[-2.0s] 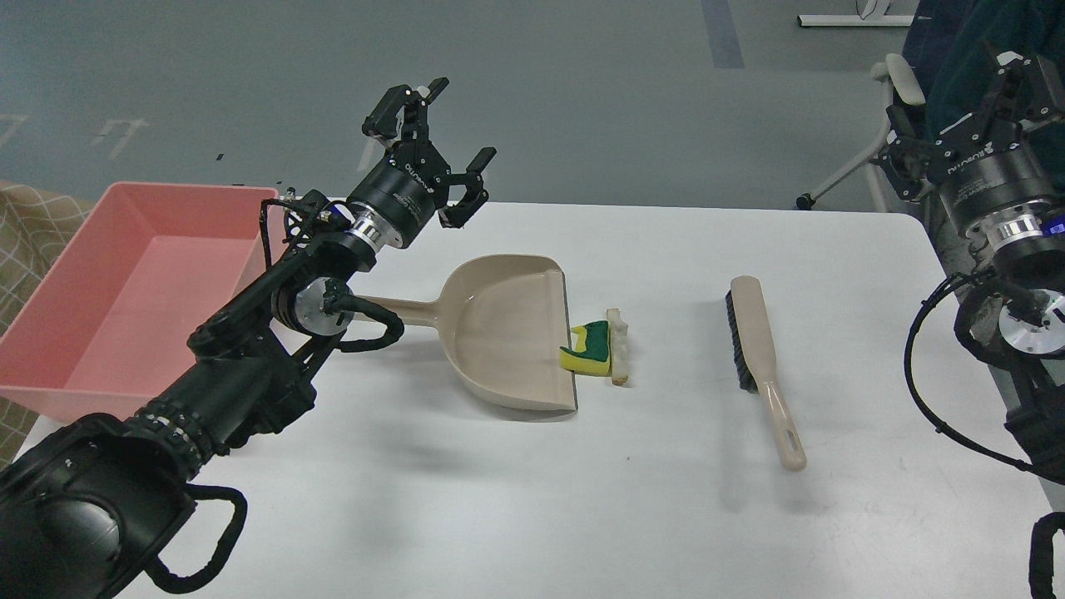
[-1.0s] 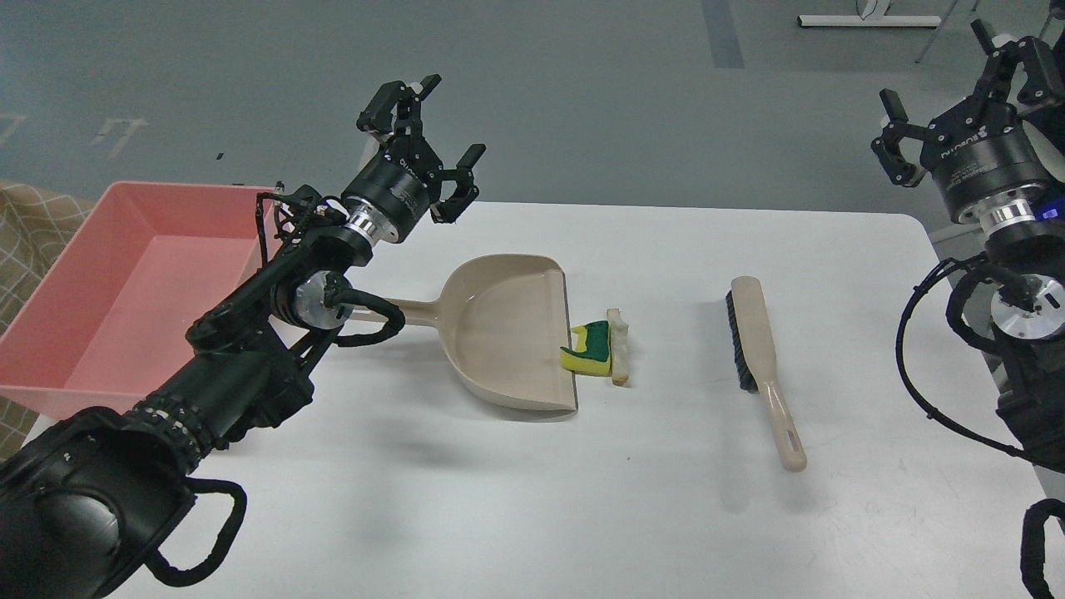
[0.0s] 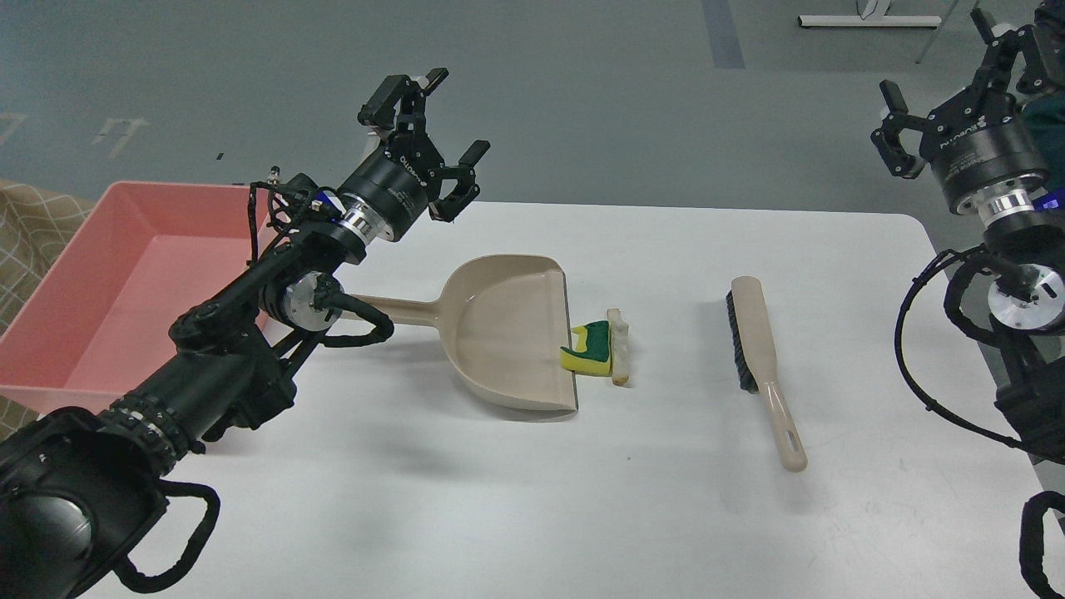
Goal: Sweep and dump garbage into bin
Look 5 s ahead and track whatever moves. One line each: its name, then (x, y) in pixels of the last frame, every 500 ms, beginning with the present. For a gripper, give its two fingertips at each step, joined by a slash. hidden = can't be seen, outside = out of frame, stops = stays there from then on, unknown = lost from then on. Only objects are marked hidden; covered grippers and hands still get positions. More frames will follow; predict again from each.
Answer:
robot's left gripper: (443, 75)/(482, 141) (427, 72)/(449, 142) (384, 129)/(386, 188) (357, 215)/(351, 263) (368, 281)/(356, 321) (362, 276)/(357, 321) (355, 286)/(350, 331) (372, 295)/(368, 340) (359, 298)/(354, 343) (372, 282)/(369, 325) (376, 267)/(374, 305)
robot's right gripper: (980, 14)/(892, 78) (980, 9)/(892, 73) (979, 8)/(891, 72) (985, 6)/(896, 71) (980, 5)/(892, 70) (977, 5)/(889, 69) (975, 4)/(887, 69) (975, 5)/(887, 69) (975, 5)/(887, 69) (976, 0)/(887, 65) outside/(888, 55)

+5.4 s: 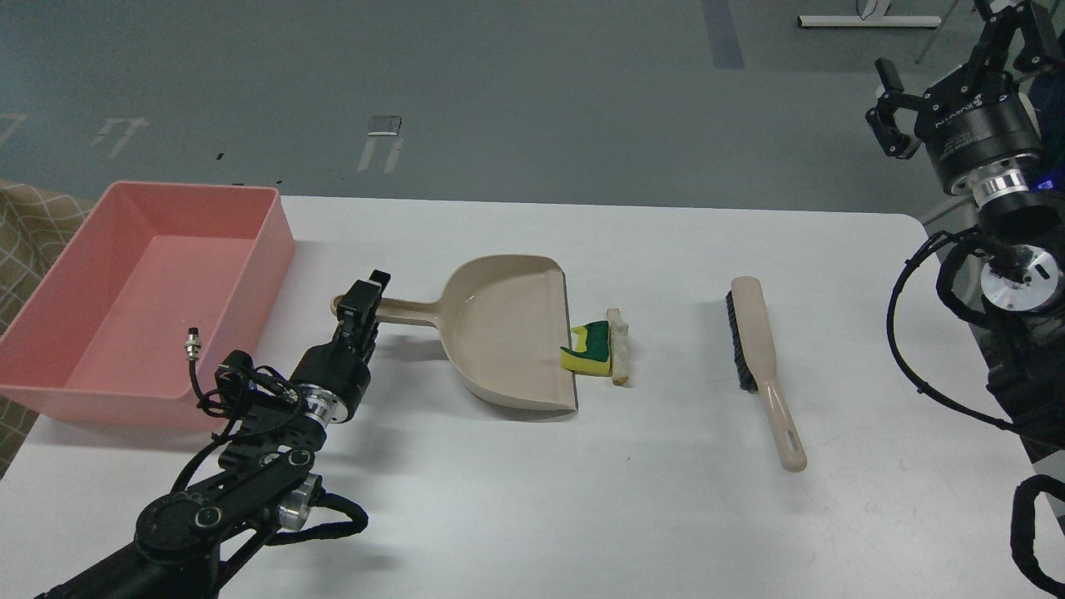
beige dustpan: (493, 329) (499, 316) (499, 310) (502, 313) (505, 315) (508, 321) (509, 321) (509, 319) (509, 316) (508, 314) (500, 320)
robot's left gripper: (383, 284)/(382, 292) (388, 278)/(388, 278) (389, 269)/(389, 269) stops
robot's right gripper: outside/(889, 56) outside/(889, 55) (894, 56)/(855, 132) (856, 251)/(888, 297) (838, 334)/(881, 371) (813, 369)/(860, 404) (795, 385)/(842, 417) (771, 400)/(811, 423) (765, 409)/(799, 429) (765, 412)/(787, 425) (769, 425)/(770, 426)

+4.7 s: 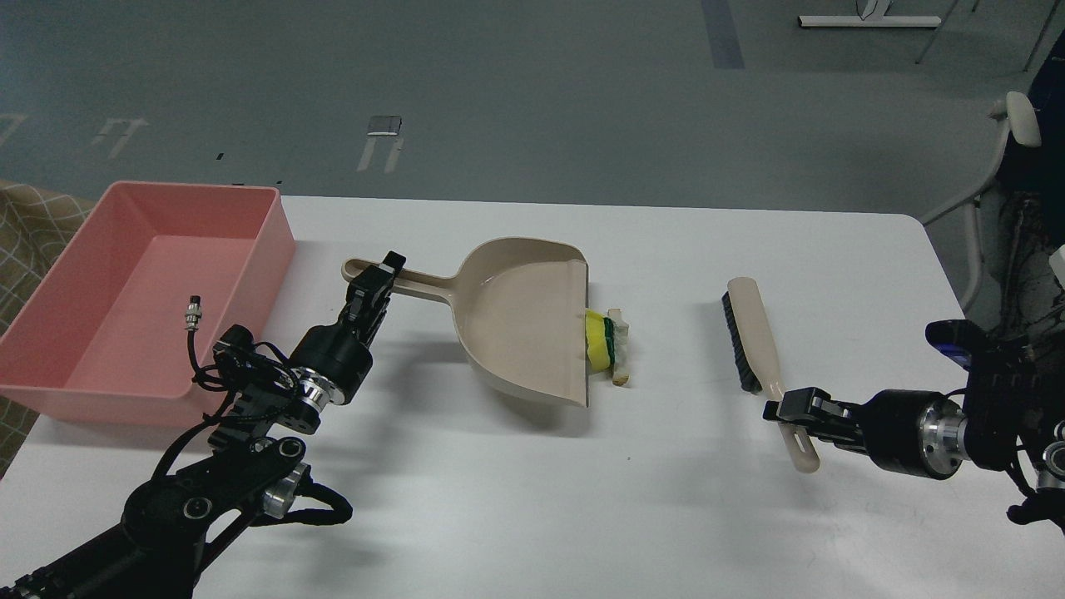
beige dustpan: (508, 314) (494, 324) (493, 333) (493, 333) (495, 337) (497, 337) (494, 303) (441, 209) (251, 177) (84, 221) (23, 233)
beige hand brush: (762, 361) (756, 358) (729, 363) (664, 360) (592, 359) (582, 334) (690, 249) (767, 252) (757, 269) (745, 276) (737, 279)
yellow and green sponge: (599, 341) (584, 341) (579, 343) (568, 341) (516, 333) (492, 325) (489, 298) (433, 209) (246, 183) (77, 229) (37, 246)
piece of bread: (619, 346) (619, 346) (619, 346) (609, 347) (560, 353) (536, 346) (539, 307) (486, 205) (301, 179) (137, 231) (94, 264)
robot's left gripper: (397, 264)/(397, 264) (386, 271)/(386, 271) (387, 274)/(387, 274) (387, 276)/(387, 276) (390, 277)/(390, 277) (388, 286)/(388, 286) (379, 270)/(379, 270) (310, 191)/(310, 191) (69, 163)/(69, 163) outside outside
robot's right gripper: (770, 417)/(779, 422) (765, 419)/(766, 419) (747, 421)/(747, 421) (674, 422)/(674, 422) (597, 418)/(598, 419) (574, 408)/(574, 408) (692, 313)/(692, 313) (772, 312)/(773, 313) (760, 329)/(760, 330) (745, 335)/(746, 336) (737, 338)/(738, 338)

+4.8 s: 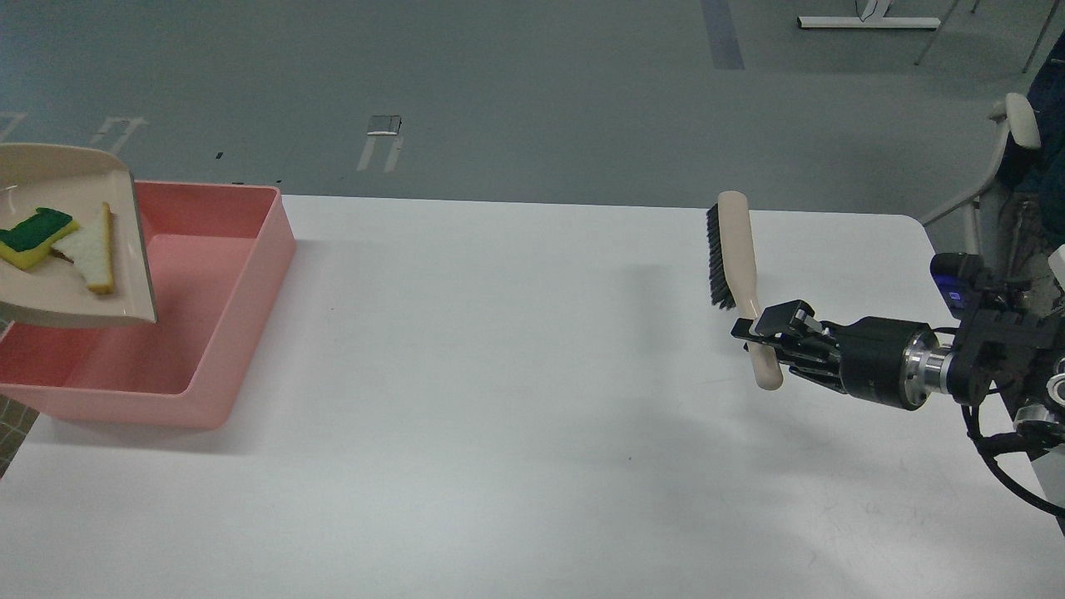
beige dustpan: (33, 231) (0, 236) (22, 105) (196, 62) (417, 159) (486, 272) (504, 323) (495, 334) stops
beige hand brush: (739, 278) (732, 281) (726, 286) (734, 299) (744, 308) (747, 315) (745, 322) (739, 332) (733, 334) (739, 336) (741, 349)
yellow and green sponge: (33, 236) (47, 269) (85, 363) (94, 373) hidden (95, 373) stops
piece of bread: (88, 248) (106, 301) (150, 326) stops
robot's left gripper: outside outside outside outside (299, 115)/(299, 115) (378, 245)/(378, 245) (401, 278)/(401, 278) (385, 286)/(385, 286) (389, 281)/(380, 320) (393, 305)/(387, 345) (349, 306)/(353, 350)
robot's right gripper: (739, 336)/(740, 337) (732, 339)/(733, 340) (725, 343)/(725, 344) (734, 354)/(735, 355) (748, 367)/(749, 369) (752, 377)/(753, 378) (752, 377)/(753, 378) (746, 392)/(747, 393) (743, 392)/(744, 393) (741, 388)/(742, 391) (744, 400)/(750, 409)

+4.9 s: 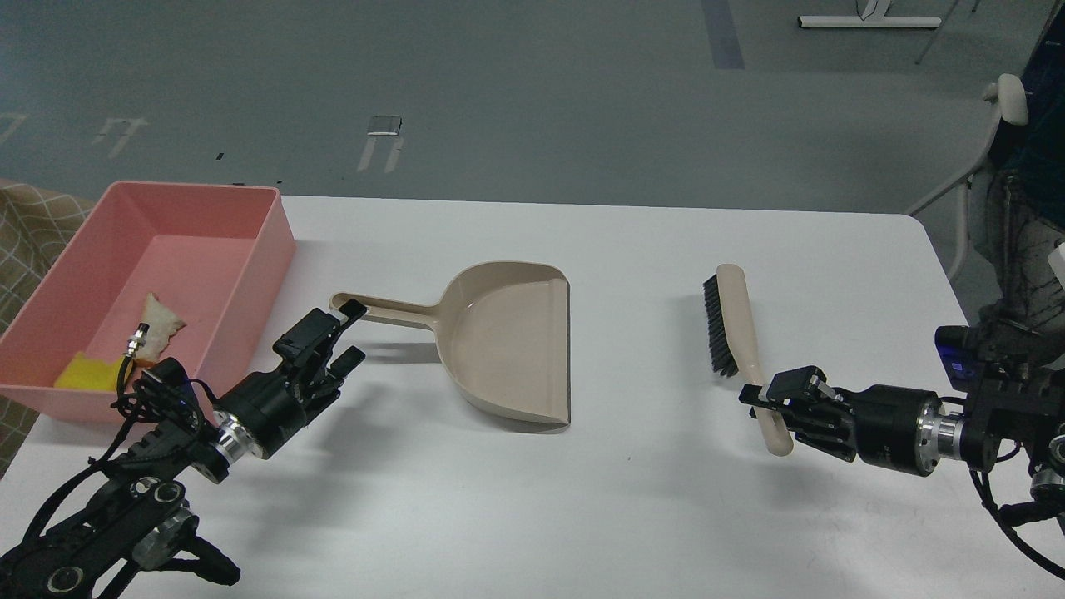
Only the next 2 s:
robot's left gripper: (355, 308)/(357, 352) (338, 292)/(346, 338) (308, 258)/(329, 311) outside/(163, 42) outside
robot's right gripper: (745, 400)/(748, 406) (740, 399)/(761, 429) (803, 367)/(835, 412) outside/(1061, 159) outside/(909, 59)

